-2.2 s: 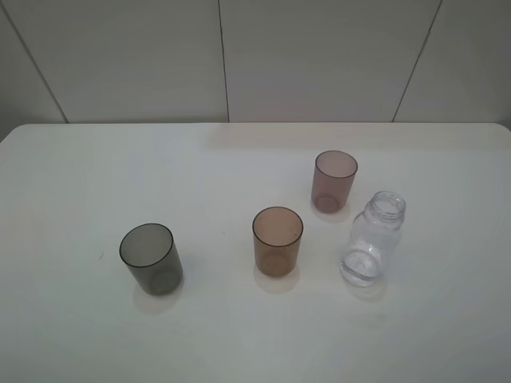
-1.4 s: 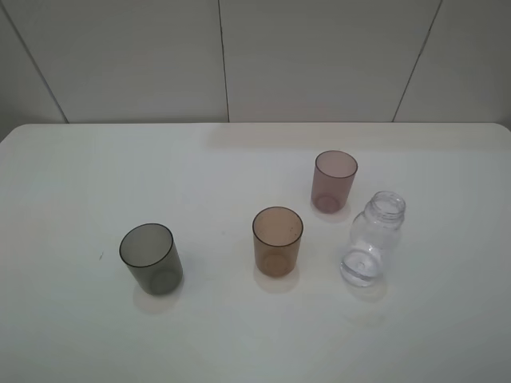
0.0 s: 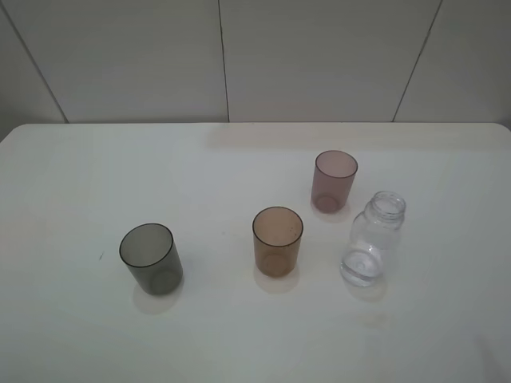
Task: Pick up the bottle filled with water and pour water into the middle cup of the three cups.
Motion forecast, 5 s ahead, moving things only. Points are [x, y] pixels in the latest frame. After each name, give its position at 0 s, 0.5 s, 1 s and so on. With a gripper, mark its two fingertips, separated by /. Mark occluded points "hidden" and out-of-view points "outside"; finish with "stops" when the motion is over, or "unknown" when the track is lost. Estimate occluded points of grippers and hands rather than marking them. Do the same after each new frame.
black gripper: outside outside outside outside [387, 228]/[443, 205] [369, 245]/[424, 225] [355, 246]/[410, 229] [345, 245]/[401, 229] [343, 264]/[397, 247] [342, 256]/[395, 240] [341, 248]/[392, 234]

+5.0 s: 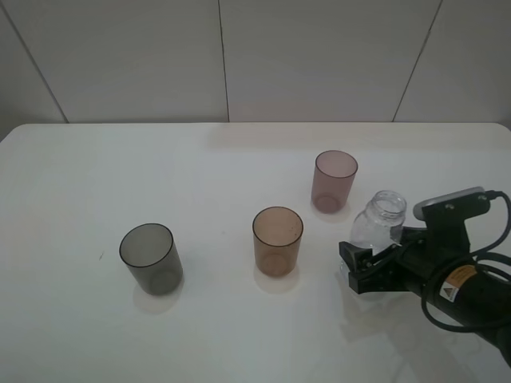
clear plastic bottle: [374, 239] [381, 233] [387, 225] [397, 205] [397, 178] [385, 170] [384, 175] [382, 179] [373, 192] [360, 191] [347, 195]
black gripper: [340, 248]/[393, 234] [346, 240]/[385, 232] [352, 233]/[391, 225] [359, 214]/[400, 208] [357, 190]/[400, 181] [348, 187]/[390, 168] [352, 194]/[390, 168] [356, 202]/[390, 168] [351, 217]/[380, 177] [341, 217]/[367, 166] [337, 226]/[354, 154]

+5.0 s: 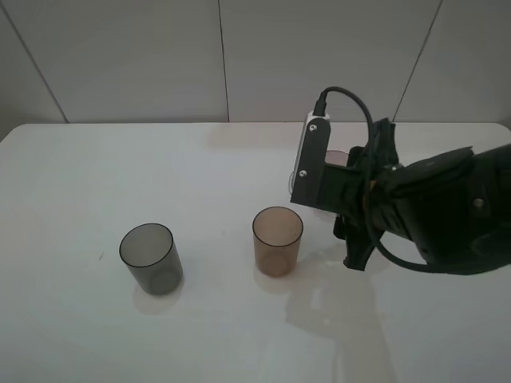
clear plastic bottle: [347, 195] [346, 190] [344, 179] [344, 172] [345, 170] [344, 168] [341, 162] [333, 159] [332, 157] stops
black gripper: [336, 227]/[354, 154] [342, 224]/[350, 150] [343, 219]/[339, 148] [345, 211]/[336, 142] [346, 209]/[334, 142] [346, 206]/[329, 141] [346, 201]/[324, 137] [338, 197]/[313, 135] [339, 194]/[309, 138] stops

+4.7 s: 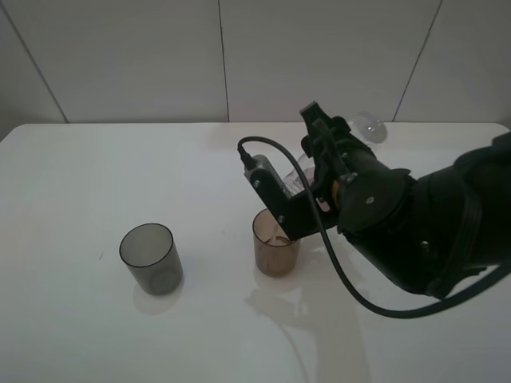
clear plastic bottle: [331, 154] [332, 153] [331, 151] [330, 148] [329, 147] [333, 151] [341, 160] [356, 174] [367, 191] [393, 182] [386, 200]
black gripper: [340, 191]/[307, 140] [340, 190]/[306, 139] [340, 186]/[303, 138] [340, 183]/[300, 137] [339, 181]/[299, 136] [339, 185]/[312, 137] [338, 192]/[338, 139] [338, 198]/[363, 148] [335, 213]/[368, 184] [359, 197]/[398, 181] [354, 209]/[392, 197]

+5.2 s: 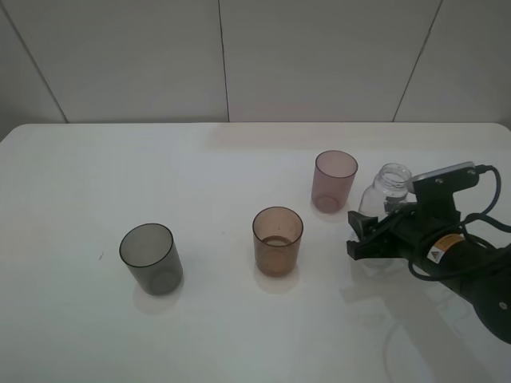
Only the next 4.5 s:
black gripper: [349, 218]/[387, 207] [339, 223]/[393, 207] [338, 199]/[402, 184] [364, 123]/[434, 110] [428, 118]/[479, 107] [474, 126]/[509, 116] outside outside outside outside

